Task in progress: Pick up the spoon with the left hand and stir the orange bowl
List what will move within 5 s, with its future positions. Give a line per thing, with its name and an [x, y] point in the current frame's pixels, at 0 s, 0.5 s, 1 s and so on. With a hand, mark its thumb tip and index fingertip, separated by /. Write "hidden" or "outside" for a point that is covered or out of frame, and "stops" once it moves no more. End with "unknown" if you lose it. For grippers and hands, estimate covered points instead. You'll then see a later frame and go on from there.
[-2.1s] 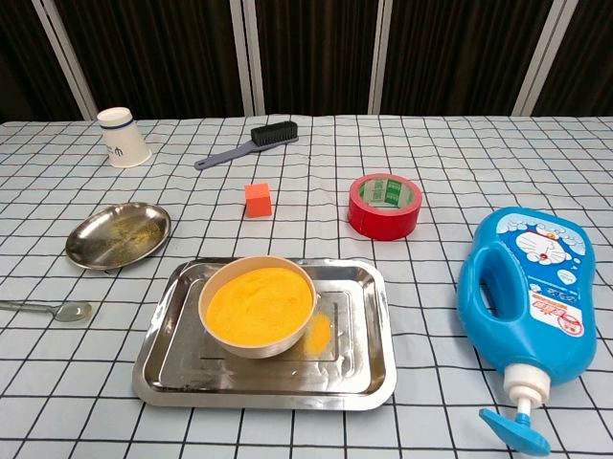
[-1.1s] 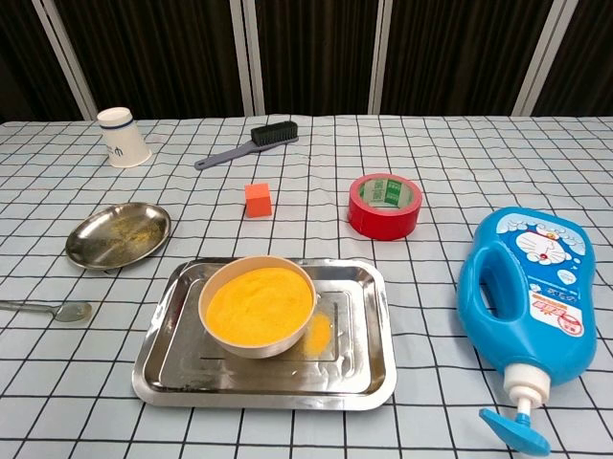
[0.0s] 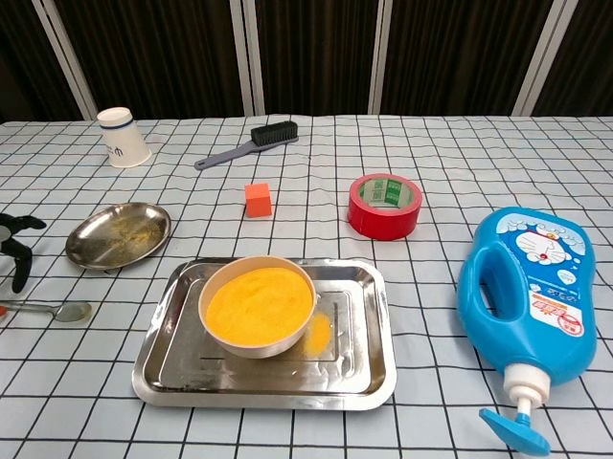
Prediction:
metal spoon: [46, 309] [46, 309] [46, 307] [68, 278] [130, 241] [226, 263] [238, 286] stops
left robot hand: [6, 310]/[16, 291] [16, 312]/[23, 299] [20, 307]/[23, 298] [40, 279]/[43, 268] [100, 241]/[104, 229] [192, 256]/[195, 247] [198, 280]/[213, 248] [188, 267]/[216, 215] [196, 270]/[210, 243] [209, 279]/[222, 259] [211, 282]/[221, 266]

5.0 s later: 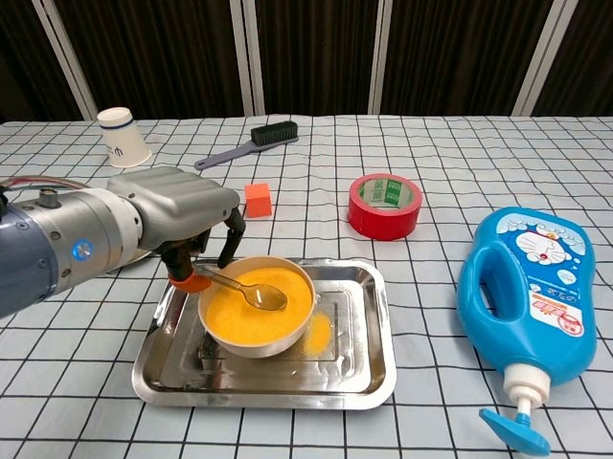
metal spoon: [237, 285] [236, 285] [237, 285] [236, 284] [235, 284] [238, 277] [233, 256] [236, 236] [247, 236] [262, 246] [273, 257]
left robot hand: [211, 282]/[221, 267] [210, 281]/[218, 265] [210, 280]/[219, 265] [211, 281]/[218, 269] [212, 279]/[216, 269] [214, 268]/[218, 258] [210, 238]/[217, 229] [221, 210]/[234, 205] [238, 210]/[254, 207] [256, 220]/[273, 218] [267, 230]/[286, 228]

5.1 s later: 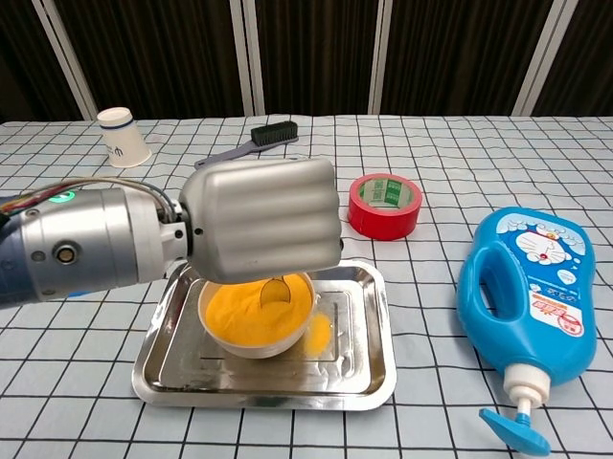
metal spoon: [274, 258] [254, 239] [252, 238] [265, 249] [258, 242] [259, 246] [261, 264] [241, 250] [255, 245] [251, 246] [241, 249]
left robot hand: [268, 231]/[287, 229] [245, 209]/[264, 206] [244, 208]/[263, 206] [257, 221]/[276, 218] [247, 209]/[267, 207] [248, 210]/[268, 207] [252, 227]/[272, 225] [231, 218]/[251, 215] [242, 210]/[261, 205] [238, 211]/[257, 206] [230, 214]/[248, 209]

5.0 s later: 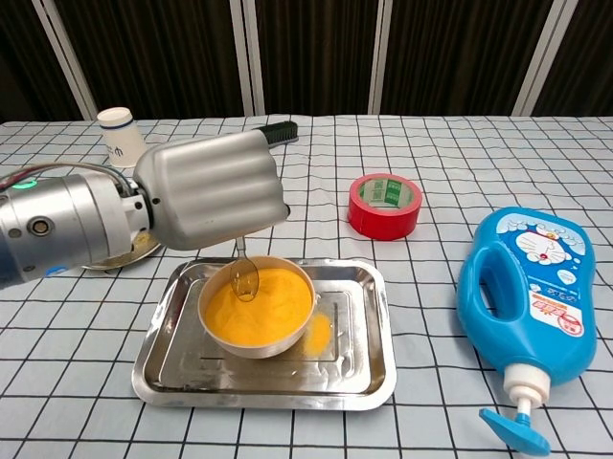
metal spoon: [241, 249] [245, 237] [255, 248] [272, 256] [270, 254] [255, 245] [242, 236] [237, 227] [194, 208] [134, 192] [112, 213]
left robot hand: [230, 214]/[248, 209] [231, 202]/[250, 198] [244, 217]/[263, 212] [262, 226]/[282, 221] [258, 222]/[278, 217] [241, 212]/[261, 207] [226, 202]/[245, 197] [221, 199]/[237, 194] [176, 188]/[185, 180] [110, 177]/[115, 168] [90, 202]/[94, 192]

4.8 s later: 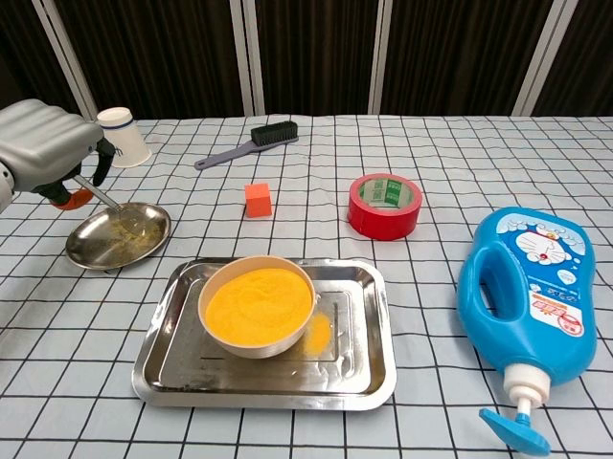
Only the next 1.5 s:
metal spoon: [114, 205] [109, 223] [105, 229] [105, 229]
left robot hand: [93, 194]/[97, 185] [82, 213]/[87, 198] [49, 217]/[59, 180] [0, 177]/[10, 133]

